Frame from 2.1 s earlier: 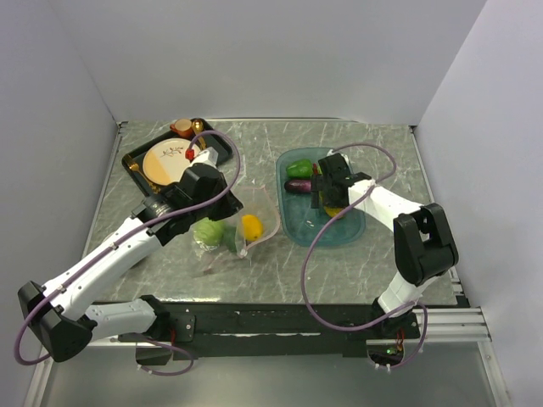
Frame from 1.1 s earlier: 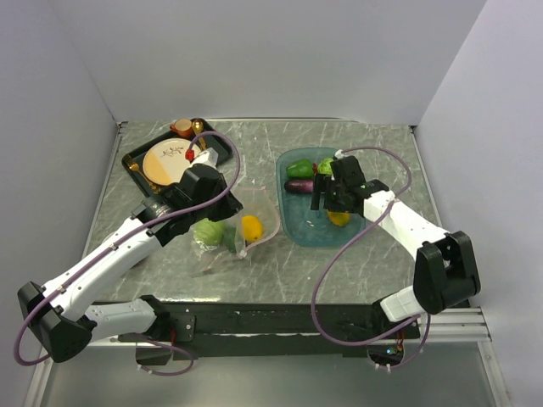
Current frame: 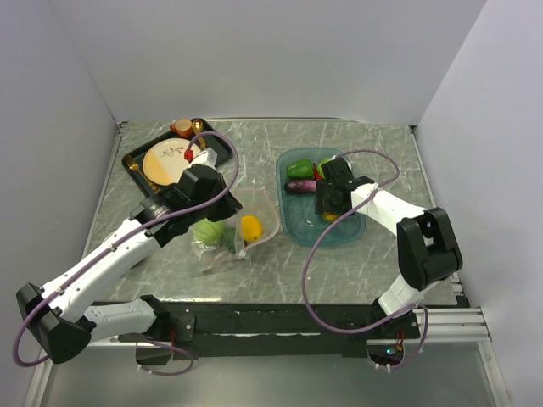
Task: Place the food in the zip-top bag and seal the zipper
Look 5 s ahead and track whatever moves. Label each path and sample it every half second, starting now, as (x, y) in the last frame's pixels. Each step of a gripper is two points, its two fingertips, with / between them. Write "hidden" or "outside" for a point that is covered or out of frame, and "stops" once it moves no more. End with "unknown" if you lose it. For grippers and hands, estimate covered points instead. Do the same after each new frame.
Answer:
yellow-orange mango: (331, 209) (323, 211) (324, 213) (326, 216) (326, 220) (320, 201) (300, 205) (274, 217) (257, 212) (252, 212) (234, 216)
yellow lemon: (251, 227) (251, 228) (251, 228) (251, 229) (251, 229) (251, 229) (252, 230) (252, 230) (252, 230) (249, 229) (234, 235)
dark green avocado: (230, 238) (230, 238) (230, 238) (230, 238) (230, 238) (230, 238) (231, 239) (231, 239) (231, 239) (228, 239) (214, 247)
robot's left gripper: (240, 205)/(240, 205) (240, 206)/(240, 206) (240, 206)/(240, 206) (240, 206)/(240, 206) (241, 206)/(241, 206) (241, 206)/(241, 206) (243, 206)/(243, 206) (243, 206)/(243, 206) (243, 207)/(243, 207) (238, 205)/(238, 205) (218, 199)/(218, 199)
robot's right gripper: (321, 212)/(341, 213) (313, 214)/(330, 216) (311, 217)/(334, 219) (312, 207)/(337, 208) (317, 215)/(336, 216) (313, 198)/(331, 200) (295, 200)/(312, 200) (265, 219)/(281, 216) (246, 207)/(263, 204) (240, 207)/(265, 203) (292, 177)/(320, 180)

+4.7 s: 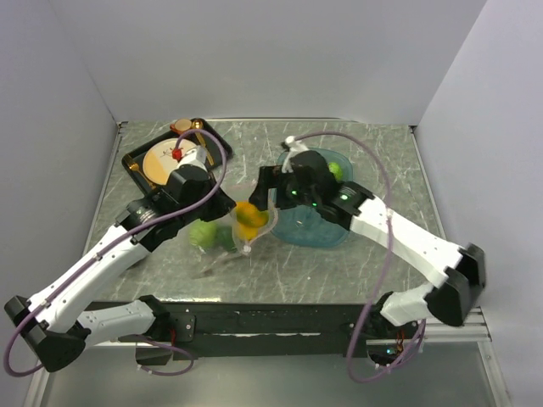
yellow-orange mango: (251, 214) (224, 218) (231, 225) stops
purple eggplant: hidden (301, 184) (303, 186) (303, 187) (301, 192) (297, 193) (287, 192) (270, 206) (259, 212) (249, 213) (248, 219)
yellow lemon: (248, 228) (225, 240) (220, 245) stops
dark green avocado: (227, 238) (205, 253) (199, 255) stops
robot's left gripper: (234, 203)/(234, 203) (220, 197)/(220, 197) (229, 206)/(229, 206) (231, 207)/(231, 207) (230, 206)/(230, 206) (230, 206)/(230, 206) (230, 206)/(230, 206) (238, 206)/(238, 206) stops
robot's right gripper: (251, 199)/(277, 195) (301, 185)/(329, 188) (294, 178)/(320, 174) (291, 189)/(314, 181) (295, 199)/(312, 193) (299, 209)/(309, 206) (300, 190)/(309, 188) (272, 229)/(280, 226) (259, 223)/(269, 221) (250, 235)/(261, 233) (239, 223)/(254, 221)

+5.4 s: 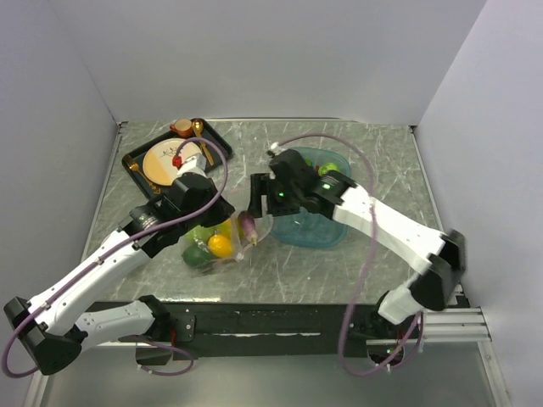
purple eggplant: (248, 226) (235, 217) (238, 217) (236, 216) (240, 215) (245, 213) (247, 214) (248, 217) hidden hidden hidden
red chili pepper: (323, 187) (323, 187) (323, 187) (318, 186) (302, 184) (286, 181) (257, 206) (251, 216) (246, 210) (244, 217) (239, 217)
yellow lemon: (220, 246) (219, 243) (221, 243) (220, 243) (224, 243) (228, 243) (230, 244) (231, 245) (228, 243) (225, 246) (224, 245)
dark green avocado: (198, 255) (201, 256) (201, 257) (201, 257) (205, 258) (210, 259) (211, 259) (212, 259) (211, 260) (207, 262) (206, 261)
robot's left gripper: (232, 208)/(232, 208) (220, 197)/(220, 197) (209, 198)/(209, 198) (209, 195)/(209, 195) (211, 194)/(211, 194) (222, 194)/(222, 194) (226, 194)/(226, 194) (231, 198)/(231, 198) (234, 206)/(234, 206) (230, 203)/(230, 203) (227, 201)/(227, 201)
robot's right gripper: (249, 212)/(274, 210) (308, 186)/(336, 191) (314, 201)/(340, 203) (311, 194)/(335, 195) (319, 199)/(322, 199) (301, 184)/(305, 184) (260, 221)/(263, 220) (257, 227)/(261, 227) (246, 214)/(251, 214) (244, 218)/(264, 214) (255, 204)/(275, 202)

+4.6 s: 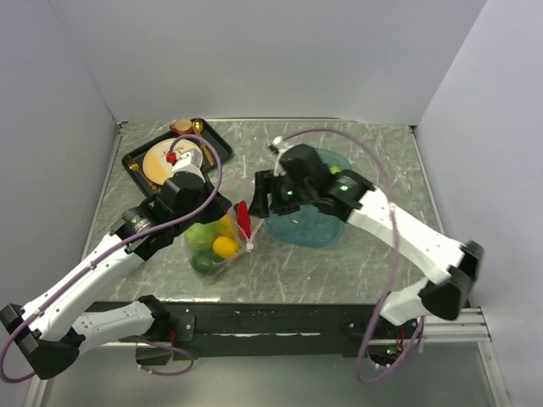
clear zip-top bag: (224, 223) (221, 220) (214, 206) (202, 200) (220, 201) (186, 219) (214, 227) (216, 222) stops
yellow-orange mango: (223, 226) (221, 223) (217, 213) (188, 215) (217, 218) (173, 231) (210, 230) (210, 225) stops
purple eggplant: hidden hidden (227, 197) (213, 201) (244, 209) hidden hidden hidden hidden hidden hidden
red chili pepper: (243, 219) (237, 214) (220, 197) (202, 200) (230, 215) (190, 231) (225, 236) (226, 229) (230, 223) (230, 230) (230, 233)
pale green cabbage: (200, 235) (199, 232) (197, 222) (194, 213) (215, 209) (161, 236) (192, 232) stops
yellow lemon: (225, 247) (224, 243) (225, 231) (208, 232) (242, 227) (189, 249) (216, 251) (217, 246) (222, 241) (221, 245) (221, 247)
dark green avocado: (206, 262) (207, 260) (212, 250) (193, 244) (229, 240) (164, 260) (197, 260) (200, 260) (207, 256) (204, 258) (202, 259)
robot's left gripper: (229, 202)/(229, 202) (227, 201)/(227, 201) (196, 175)/(196, 175) (182, 179)/(182, 179) (181, 178)/(181, 178) (195, 186)/(195, 186) (216, 194)/(216, 194) (216, 192)/(216, 192) stops
robot's right gripper: (249, 211)/(269, 208) (254, 206)/(273, 204) (238, 187)/(238, 187) (226, 184)/(226, 184) (218, 184)/(218, 184) (226, 204)/(227, 204) (258, 221)/(263, 220) (258, 188)/(272, 188) (258, 173)/(271, 175) (270, 171)/(282, 171) (295, 189)/(310, 192)

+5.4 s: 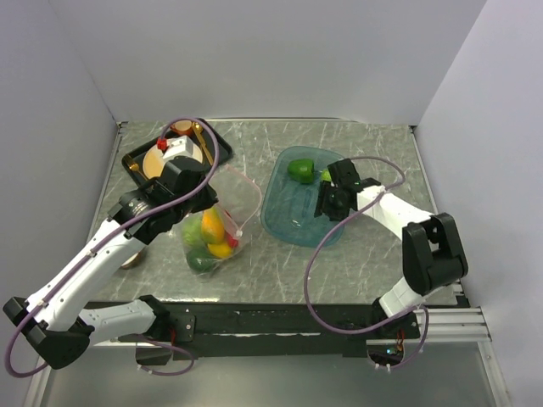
teal plastic tray: (306, 197) (317, 204) (318, 205) (318, 205) (318, 205) (318, 198) stops
green bell pepper: (300, 170) (289, 183) (288, 186) (288, 186) (287, 184) (286, 182) (285, 189) (286, 190) (288, 188) (294, 179) (274, 189)
small light-green fruit: (332, 176) (318, 175) (314, 175) hidden hidden hidden hidden hidden hidden hidden hidden
robot's right gripper: (316, 215)/(331, 219) (340, 212)/(356, 217) (305, 184)/(322, 188) (283, 183)/(300, 190) (285, 184)/(299, 190) (291, 186)/(291, 186) (293, 186)/(301, 189) (278, 185)/(299, 191) (280, 188)/(293, 191) (289, 180)/(305, 182) (265, 193)/(281, 191)

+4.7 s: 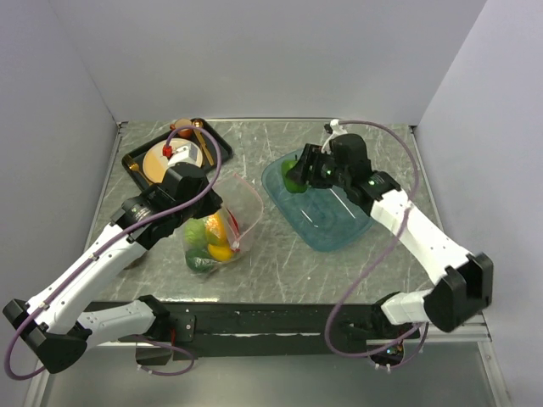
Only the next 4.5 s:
green bell pepper: (294, 176) (260, 199) (246, 214) (242, 220) stops
small light-green fruit: hidden hidden hidden (311, 169) (311, 169) (311, 169) (311, 171) (311, 174) (300, 176) (268, 196)
robot's right gripper: (287, 175)/(304, 177) (253, 205)/(268, 201) (237, 210)/(255, 204) (244, 198)/(271, 192) (304, 167)/(331, 174) (301, 167)/(325, 175) (299, 167)/(322, 174) (302, 174)/(321, 179) (299, 175)/(318, 179) (256, 204)/(274, 199)

